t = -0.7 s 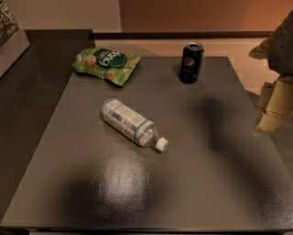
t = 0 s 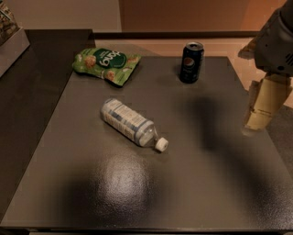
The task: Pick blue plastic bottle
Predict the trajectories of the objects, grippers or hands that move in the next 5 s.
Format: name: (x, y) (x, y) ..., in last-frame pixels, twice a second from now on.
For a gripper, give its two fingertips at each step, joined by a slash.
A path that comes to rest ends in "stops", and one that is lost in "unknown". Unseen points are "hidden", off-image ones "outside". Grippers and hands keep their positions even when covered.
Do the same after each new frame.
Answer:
clear plastic bottle with blue label: (131, 124) (131, 124) (131, 124) (131, 124) (131, 124) (131, 124) (131, 124) (132, 123) (133, 117) (133, 109) (136, 92)
robot gripper: (248, 134)/(239, 55) (211, 134)/(210, 57) (173, 134)/(180, 59) (144, 138)/(157, 67) (123, 145)/(140, 76) (117, 155)/(136, 87) (120, 156)/(136, 95) (125, 151)/(137, 101) (131, 140)/(139, 107) (136, 129)/(140, 107) (140, 114)/(144, 91)

